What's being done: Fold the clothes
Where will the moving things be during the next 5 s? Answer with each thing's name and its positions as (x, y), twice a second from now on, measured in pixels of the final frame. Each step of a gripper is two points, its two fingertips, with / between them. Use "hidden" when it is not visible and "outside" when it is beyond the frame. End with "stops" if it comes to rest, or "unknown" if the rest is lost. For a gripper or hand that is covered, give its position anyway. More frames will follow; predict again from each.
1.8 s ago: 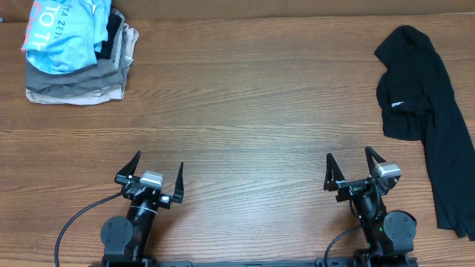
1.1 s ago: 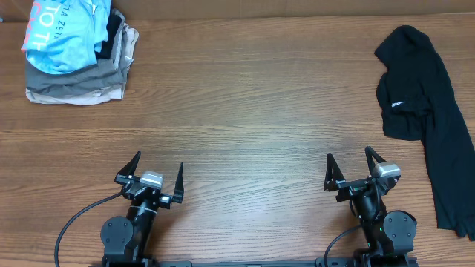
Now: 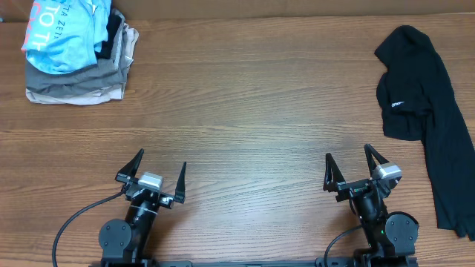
black shirt: (430, 121) (430, 121) (430, 121) (430, 121) (430, 121) (430, 121) (430, 121) (430, 121) (424, 116) (379, 117) (311, 131)
robot's left gripper: (144, 151)/(184, 162) (139, 124)/(181, 137) (145, 68)/(185, 81) (159, 66)/(194, 73) (164, 65)/(196, 71) (163, 64)/(194, 71) (161, 58)/(193, 65) (161, 53)/(192, 61) (153, 41)/(183, 47) (96, 27)/(129, 24) (82, 36)/(118, 31)
robot's right gripper: (328, 154)/(365, 146) (344, 145)/(385, 137) (342, 92)/(384, 91) (334, 69)/(369, 75) (402, 75)/(425, 92) (396, 90)/(412, 104) (395, 102)/(409, 115) (403, 112)/(403, 112) (405, 77)/(405, 77) (274, 79)/(274, 79) (182, 150)/(201, 141)

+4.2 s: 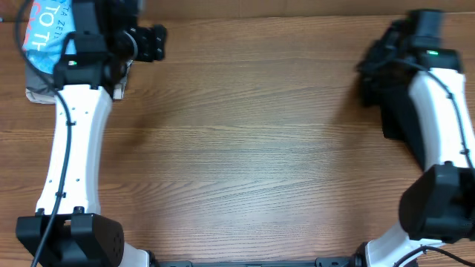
black shirt: (416, 110) (347, 123) (279, 137) (269, 138) (267, 136) (262, 138) (254, 142) (249, 145) stops
robot's left gripper: (129, 29)/(161, 31) (83, 34)/(116, 29) (91, 34)/(123, 30) (207, 30)/(235, 43) (234, 56)/(258, 70) (241, 78)/(248, 82) (210, 100)/(210, 100) (192, 90)/(202, 94) (181, 63)/(199, 68) (169, 54)/(190, 58) (138, 46)/(157, 47)
robot's right gripper: (358, 63)/(358, 63) (209, 118)/(213, 117) (210, 129)/(235, 123) (310, 96)/(337, 106) (318, 101)/(345, 111) (317, 100)/(345, 110) (317, 100)/(345, 110) (317, 130)/(344, 140) (336, 144)/(359, 155) (336, 153)/(348, 159) (343, 145)/(343, 145)

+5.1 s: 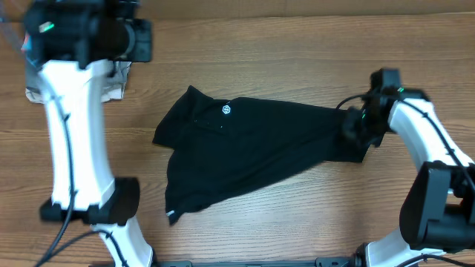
black shirt: (249, 145) (266, 131) (266, 131) (266, 131) (266, 132) (266, 132) (266, 132) (267, 130) stops
robot's left gripper: (130, 45)/(146, 45) (156, 60)/(168, 61) (223, 127)/(243, 139) (234, 170)/(258, 193) (249, 184)/(269, 207) (257, 195)/(275, 226) (263, 208)/(263, 209) (251, 168)/(251, 169) (232, 149)/(244, 157) (232, 152)/(254, 167) (222, 150)/(246, 158)
robot's right gripper: (346, 136)/(346, 136) (394, 88)/(394, 88) (392, 91)/(392, 91) (389, 94)/(389, 94) (389, 95)/(389, 95) (388, 97)/(389, 97) (389, 98)/(389, 98) stops

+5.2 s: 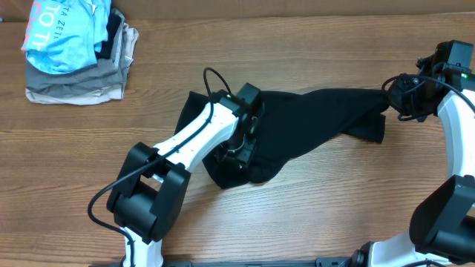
black shirt: (269, 129) (269, 129) (271, 123) (268, 106) (262, 95) (229, 116) (233, 132) (262, 93) (263, 90) (260, 100) (260, 101)
robot's left gripper: (227, 158)/(245, 164) (241, 162)/(241, 162) (238, 117)/(239, 117) (193, 53)/(193, 53) (93, 24)/(94, 24) outside (41, 26)/(41, 26) (121, 6)/(122, 5) (164, 12)/(164, 12) (164, 42)/(164, 42) (174, 55)/(174, 55)
robot's right gripper: (388, 101)/(388, 101) (388, 101)/(388, 101) (381, 99)/(382, 99) (395, 98)/(395, 98) (449, 85)/(449, 85) outside (455, 82)/(455, 82) (395, 50)/(396, 50) (360, 46)/(361, 46) (383, 75)/(383, 75) (375, 83)/(376, 83)

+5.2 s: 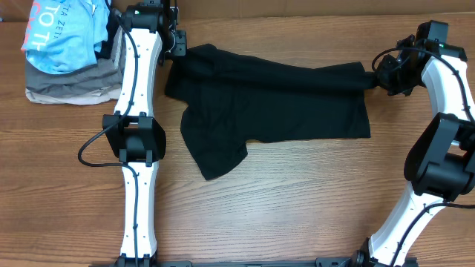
black shirt: (260, 102) (261, 102) (261, 102) (261, 102) (261, 102) (261, 102) (261, 102) (261, 102) (263, 101) (265, 98) (268, 96)
robot's left gripper: (175, 53)/(176, 53) (162, 65)/(188, 65) (130, 24)/(170, 23) (94, 17)/(147, 16) (127, 84)/(173, 80) (174, 132)/(210, 135) (192, 167)/(222, 174) (204, 171)/(219, 176) (206, 175)/(206, 175) (203, 135)/(203, 135) (196, 124)/(196, 124)
robot's right gripper: (375, 82)/(376, 83) (365, 91)/(379, 99) (390, 63)/(410, 76) (409, 83)/(436, 97) (404, 107)/(430, 124) (372, 123)/(394, 140) (369, 119)/(390, 136) (370, 116)/(391, 133) (369, 116)/(387, 131) (345, 128)/(361, 139) (354, 133)/(363, 140)

